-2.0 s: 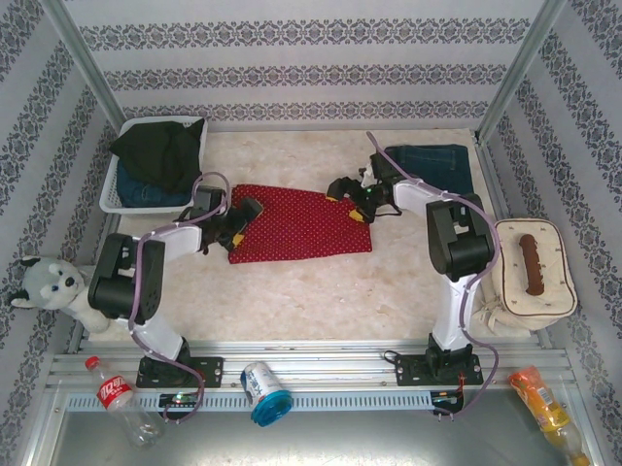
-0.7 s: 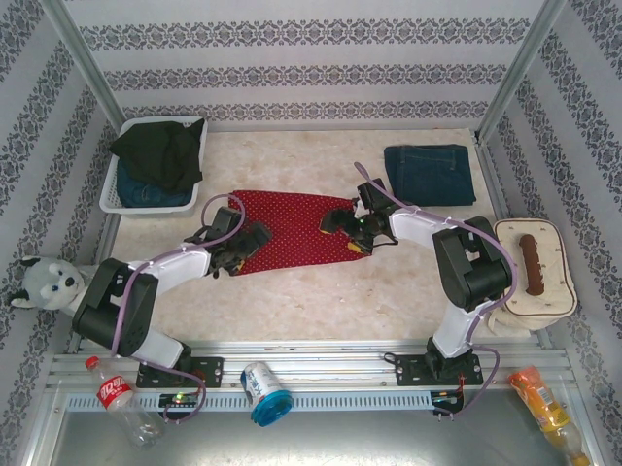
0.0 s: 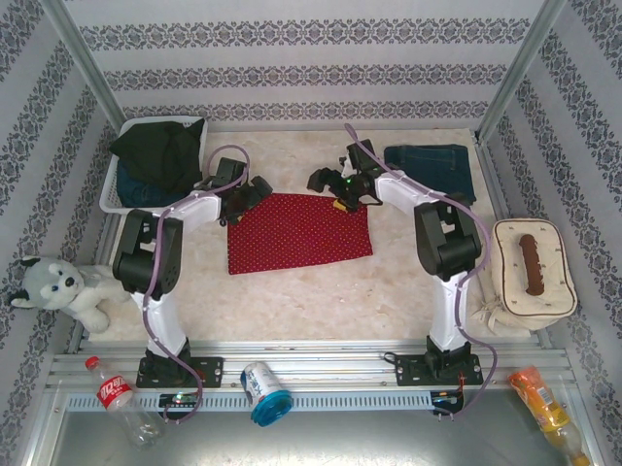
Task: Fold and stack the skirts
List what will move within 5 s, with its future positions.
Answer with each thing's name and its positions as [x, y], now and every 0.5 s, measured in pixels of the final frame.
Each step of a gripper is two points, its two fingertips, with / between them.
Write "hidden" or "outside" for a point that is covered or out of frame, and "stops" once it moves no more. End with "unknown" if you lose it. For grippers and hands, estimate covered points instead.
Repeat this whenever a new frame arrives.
robot's left gripper: [243, 212]/[266, 192] [242, 214]/[263, 193] [238, 206]/[261, 183] [225, 255]/[248, 238] [229, 252]/[244, 244] [230, 253]/[238, 249] [238, 248]/[240, 247] [242, 246]/[245, 244] stops
robot's right gripper: [312, 188]/[334, 203] [319, 189]/[339, 207] [356, 188]/[378, 208] [364, 240]/[382, 256] [361, 228]/[375, 237] [353, 228]/[359, 233] [359, 226]/[359, 226] [345, 216]/[349, 217] [367, 239]/[387, 259] [369, 237]/[381, 258] [361, 232]/[373, 252]

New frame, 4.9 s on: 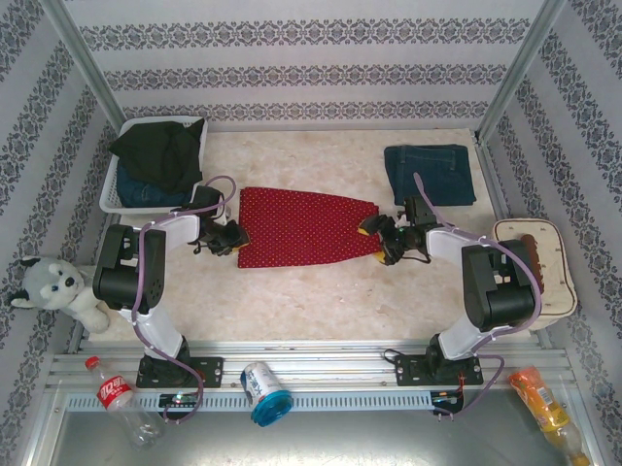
red polka-dot skirt: [306, 228] [303, 227] [293, 229] [282, 230] [277, 231] stops
robot's left gripper: [242, 246]/[247, 243] [242, 246]/[247, 243] [243, 247]/[247, 244] [245, 249]/[247, 247] [245, 249]/[248, 247] [245, 249]/[248, 247] [231, 253]/[242, 245] [230, 250]/[252, 237] [239, 255]/[249, 251] [234, 263]/[250, 256] [242, 234]/[255, 227]
robot's right gripper: [360, 231]/[372, 251] [364, 229]/[366, 231] [316, 209]/[317, 209] [254, 239]/[255, 238] [277, 237]/[278, 236] [265, 240]/[268, 239] [288, 216]/[307, 217] [287, 228]/[302, 233] [265, 199]/[266, 199] [248, 191]/[262, 196] [285, 199]/[285, 199]

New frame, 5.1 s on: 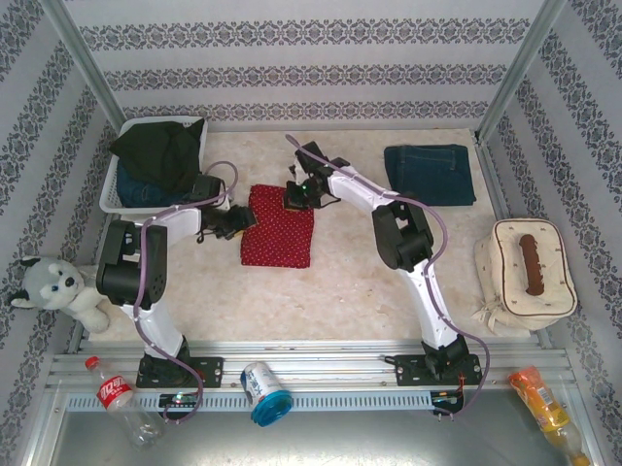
red polka-dot skirt: [278, 227] [280, 240] [282, 243] [282, 243] [285, 246] [286, 244] [287, 245] [307, 231] [353, 203] [398, 175] [429, 169]
robot's left gripper: [244, 229]/[254, 223] [259, 212]/[268, 209] [248, 201]/[274, 192] [252, 239]/[274, 219] [249, 241]/[272, 221] [257, 225]/[282, 208] [253, 252]/[278, 234] [252, 251]/[277, 233] [223, 241]/[248, 220] [221, 246]/[246, 225] [216, 248]/[242, 227]
robot's right gripper: [287, 207]/[287, 207] [299, 237]/[301, 238] [313, 213]/[324, 212] [310, 227]/[316, 223] [328, 242]/[331, 240] [314, 229]/[339, 230] [310, 231]/[327, 233] [313, 237]/[313, 237] [374, 191]/[374, 191] [419, 160]/[419, 160] [463, 155]/[463, 155]

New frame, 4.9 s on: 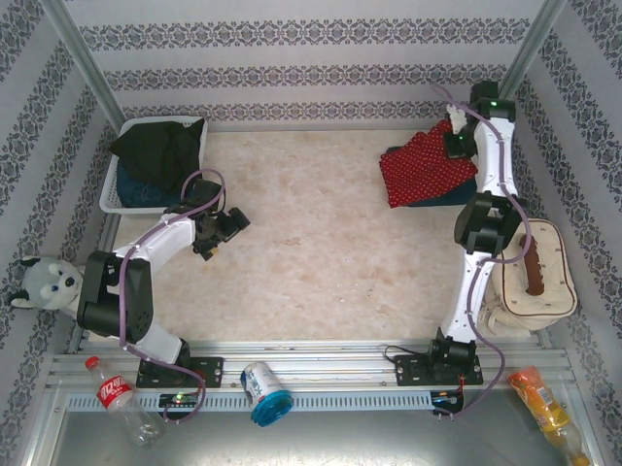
red polka-dot skirt: [427, 168] [440, 173] [436, 177] [424, 174] [412, 168] [416, 174] stops
black skirt: [161, 153] [161, 153] [161, 153] [161, 153] [161, 153] [161, 153] [161, 153] [161, 153] [163, 151] [170, 140] [246, 189]
folded denim skirt: [431, 175] [440, 175] [440, 175] [428, 178] [417, 180] stops
robot's left gripper: [217, 248]/[242, 227] [213, 249]/[239, 228] [210, 248]/[237, 227] [207, 254]/[234, 233] [207, 252]/[234, 231] [208, 254]/[234, 233] [196, 219]/[223, 197] [142, 180]/[172, 162] [182, 167]/[193, 160] [182, 128]/[183, 127] [292, 142]/[292, 142]
robot's right gripper: [455, 155]/[455, 155] [471, 162]/[472, 162] [467, 175]/[467, 175] [428, 187]/[428, 187] [440, 162]/[441, 162] [448, 167]/[467, 171] [424, 157]/[455, 170] [413, 162]/[443, 179] [412, 165]/[440, 183] [407, 165]/[433, 183] [398, 164]/[421, 182]

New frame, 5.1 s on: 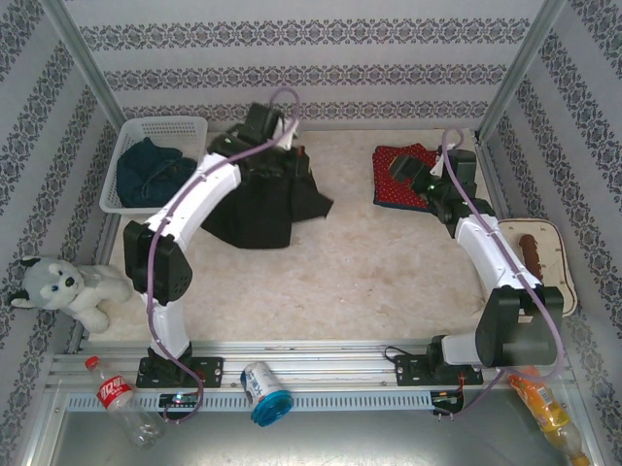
black skirt: [264, 202] [290, 219] [290, 219] [290, 219] [290, 205] [278, 191] [288, 194] [299, 196] [309, 199] stops
robot's left gripper: [306, 166]/[307, 166] [293, 212]/[321, 204] [244, 237]/[275, 231] [265, 256]/[293, 262] [264, 237]/[264, 237] [227, 151]/[228, 151] [238, 144]/[238, 144] [229, 158]/[241, 160] [218, 226]/[250, 219] [225, 238]/[255, 224] [227, 233]/[250, 222]
robot's right gripper: [395, 165]/[419, 183] [371, 179]/[394, 195] [339, 228]/[365, 232] [331, 269]/[353, 264] [361, 230]/[361, 230] [380, 168]/[380, 168] [381, 150]/[381, 150] [363, 160]/[365, 158] [346, 216]/[375, 203] [364, 237]/[383, 246] [367, 242]/[382, 254]

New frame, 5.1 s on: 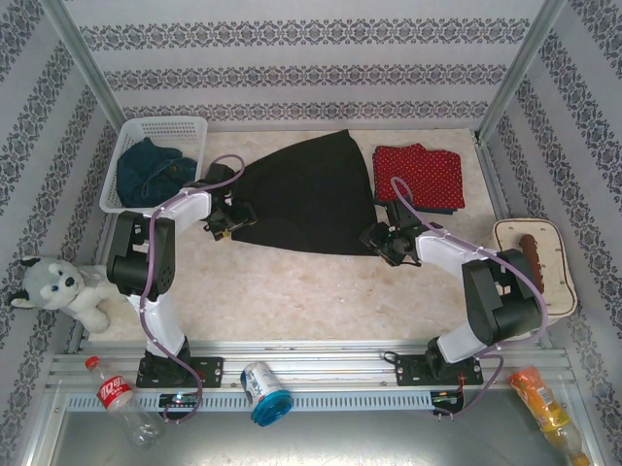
black skirt: [309, 199] [309, 199] [311, 197] [314, 193] [314, 193] [314, 193] [314, 193] [314, 188] [307, 178] [289, 174] [304, 165]
robot's left gripper: [229, 233]/[250, 223] [236, 228]/[250, 221] [244, 221]/[245, 221] [260, 186]/[260, 186] [257, 197]/[273, 189] [248, 225]/[257, 214] [262, 220]/[269, 210] [269, 216]/[269, 215] [239, 171]/[239, 171] [210, 111]/[210, 111] [219, 73]/[219, 73]
robot's right gripper: [366, 240]/[380, 253] [362, 244]/[376, 256] [376, 240]/[376, 240] [389, 236]/[389, 236] [383, 234]/[383, 234] [381, 237]/[381, 237] [380, 235]/[380, 235] [380, 233]/[380, 233] [386, 191]/[386, 191] [411, 125]/[411, 125] [390, 80]/[390, 80]

